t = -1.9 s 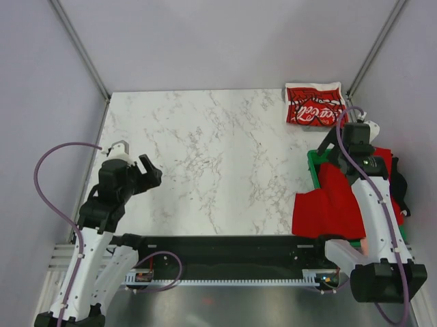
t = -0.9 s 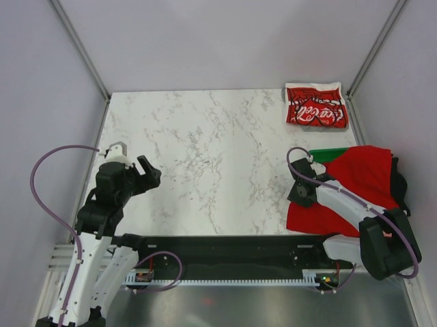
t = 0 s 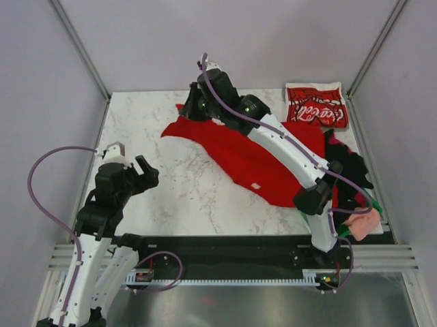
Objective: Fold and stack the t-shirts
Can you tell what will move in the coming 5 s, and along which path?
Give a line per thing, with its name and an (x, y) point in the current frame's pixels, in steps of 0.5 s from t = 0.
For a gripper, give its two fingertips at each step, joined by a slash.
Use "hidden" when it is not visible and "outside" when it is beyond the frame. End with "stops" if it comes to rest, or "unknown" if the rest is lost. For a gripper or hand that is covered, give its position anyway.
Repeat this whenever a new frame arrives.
plain red t-shirt: (263, 157) (254, 177) (254, 177) (257, 177) (217, 165) (173, 150) (196, 142) (207, 157) (197, 165) stops
green plastic bin: (333, 192) (317, 190) (317, 190) (317, 190) (321, 190) (328, 191) (342, 192) stops
black t-shirt: (338, 174) (320, 174) (318, 174) (318, 174) (323, 176) (331, 179) (346, 185) (352, 186) stops
peach pink garment: (363, 223) (353, 210) (353, 210) (353, 210) hidden hidden (386, 234) (386, 234) (386, 234) hidden hidden
robot's left gripper: (136, 177)/(157, 171) (138, 178)/(158, 171) (182, 200)/(203, 196) (198, 190)/(209, 187) (196, 102)/(196, 102) (140, 70)/(140, 70) (189, 75)/(189, 75) (144, 90)/(148, 88) (158, 133)/(176, 123) (156, 138)/(177, 131) (194, 208)/(214, 206)
robot's right gripper: (182, 110)/(182, 110) (196, 112)/(219, 112) (285, 134)/(309, 141) (300, 172)/(321, 183) (305, 180)/(321, 195) (345, 186)/(350, 208) (354, 143)/(364, 165) (259, 156)/(282, 162) (261, 198)/(279, 202) (256, 202)/(270, 205) (261, 200)/(261, 200)

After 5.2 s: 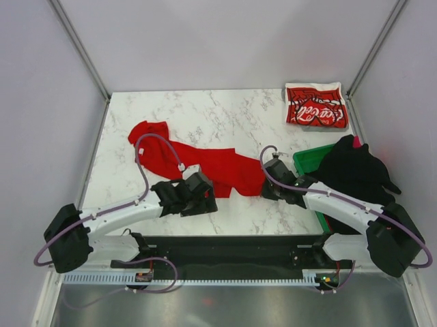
plain red t-shirt: (194, 163) (194, 162) (194, 162) (194, 162) (226, 155) (242, 160) (250, 166) (215, 170) (204, 167) (201, 167) (213, 173)
robot's left gripper: (196, 211)/(216, 208) (219, 201)/(234, 198) (219, 197)/(232, 195) (222, 193)/(222, 193) (171, 123)/(171, 123) (128, 105)/(128, 105) (137, 59)/(137, 59) (157, 94)/(176, 93) (148, 119)/(169, 115) (154, 149)/(173, 144) (152, 135)/(170, 130)
robot's right gripper: (262, 193)/(262, 193) (270, 179)/(270, 179) (269, 180)/(269, 180) (272, 176)/(272, 176) (295, 91)/(295, 91) (380, 114)/(380, 114) (356, 66)/(356, 66) (275, 121)/(296, 126) (229, 125)/(249, 128) (229, 156)/(246, 161) (248, 168)/(264, 175)

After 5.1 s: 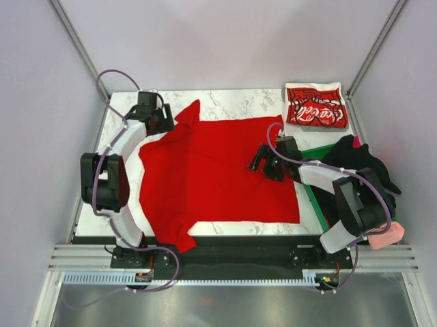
plain red t-shirt: (215, 174) (217, 176) (217, 176) (217, 176) (217, 176) (217, 176) (217, 175) (216, 174) (216, 174) (216, 174) (213, 159)
robot's left gripper: (156, 132)/(173, 128) (179, 128)/(194, 126) (184, 124)/(197, 122) (175, 113)/(188, 110) (178, 118)/(186, 115) (181, 119)/(184, 118) (180, 110)/(180, 110) (138, 68)/(155, 59) (150, 109)/(167, 100) (160, 166)/(177, 159) (167, 139)/(173, 136)
robot's right gripper: (249, 169)/(265, 176) (250, 173)/(268, 179) (249, 174)/(267, 179) (249, 174)/(267, 179) (249, 175)/(267, 179) (248, 175)/(267, 179) (248, 175)/(266, 179) (248, 174)/(266, 178) (247, 172)/(266, 176) (244, 150)/(262, 155) (244, 120)/(260, 126)

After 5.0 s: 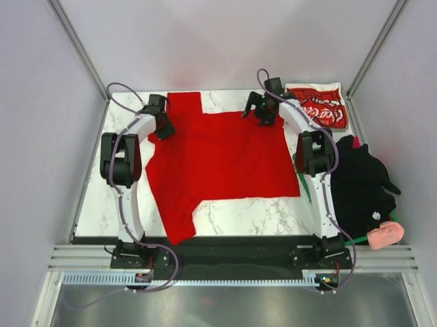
plain red t-shirt: (213, 158) (211, 152) (211, 151) (211, 151) (211, 151) (212, 150) (212, 150) (212, 149) (213, 151) (214, 148) (213, 139)
robot's left gripper: (167, 137)/(173, 134) (158, 108)/(174, 100) (159, 175)/(174, 167) (161, 221)/(171, 211) (163, 229)/(173, 217) (165, 217)/(165, 217) (148, 197)/(148, 197) (149, 199)/(149, 199) (148, 199)/(148, 199) (141, 180)/(141, 180) (152, 136)/(152, 136)
robot's right gripper: (243, 118)/(259, 124) (241, 112)/(257, 119) (262, 149)/(282, 155) (265, 183)/(284, 191) (265, 188)/(284, 196) (268, 192)/(288, 199) (277, 189)/(292, 195) (284, 184)/(295, 190) (289, 190)/(289, 190) (290, 182)/(290, 182) (285, 153)/(285, 153)

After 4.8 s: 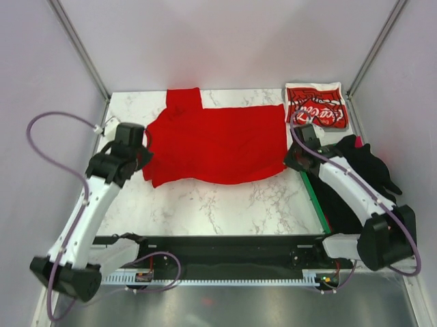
plain red t-shirt: (213, 142) (213, 137) (213, 137) (213, 137) (213, 137) (213, 137) (213, 137) (213, 125) (216, 143) (218, 163) (220, 171)
green plastic bin: (346, 192) (346, 192) (346, 192) (346, 192) (355, 190) stops
black t-shirt: (354, 186) (354, 186) (354, 186) (354, 186) (362, 186) stops
robot's left gripper: (146, 155)/(146, 155) (156, 119)/(156, 119) (154, 133)/(173, 124) (140, 171)/(154, 156) (142, 169)/(154, 154) (142, 175)/(152, 161) (145, 168)/(149, 161) (143, 118)/(143, 118) (137, 159)/(137, 159) (134, 187)/(134, 187) (121, 202)/(130, 179)
robot's right gripper: (286, 163)/(286, 163) (284, 148)/(284, 148) (279, 139)/(297, 149) (268, 168)/(284, 177) (281, 156)/(295, 167) (279, 162)/(287, 168) (283, 165)/(283, 165) (280, 147)/(280, 147) (290, 170)/(290, 170) (293, 197)/(293, 197) (292, 192)/(307, 209)

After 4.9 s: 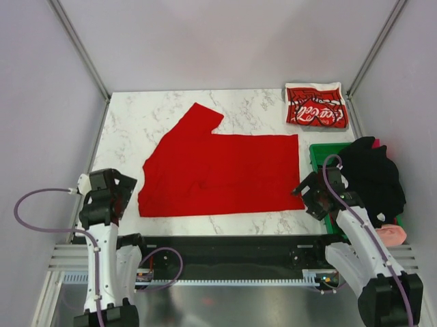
robot's left gripper: (123, 205)/(132, 182) (126, 144)/(139, 126) (147, 106)/(160, 96) (182, 105)/(194, 98) (189, 109)/(202, 102) (187, 98)/(201, 92) (195, 107)/(205, 100) (198, 114)/(203, 111) (200, 113)/(200, 113) (193, 108)/(193, 108) (163, 118)/(163, 118)
robot's right gripper: (291, 194)/(305, 210) (286, 137)/(303, 147) (282, 133)/(296, 137) (290, 135)/(303, 139) (288, 135)/(301, 139) (287, 137)/(299, 141) (285, 137)/(296, 141) (284, 139)/(295, 143) (289, 141)/(289, 142) stops

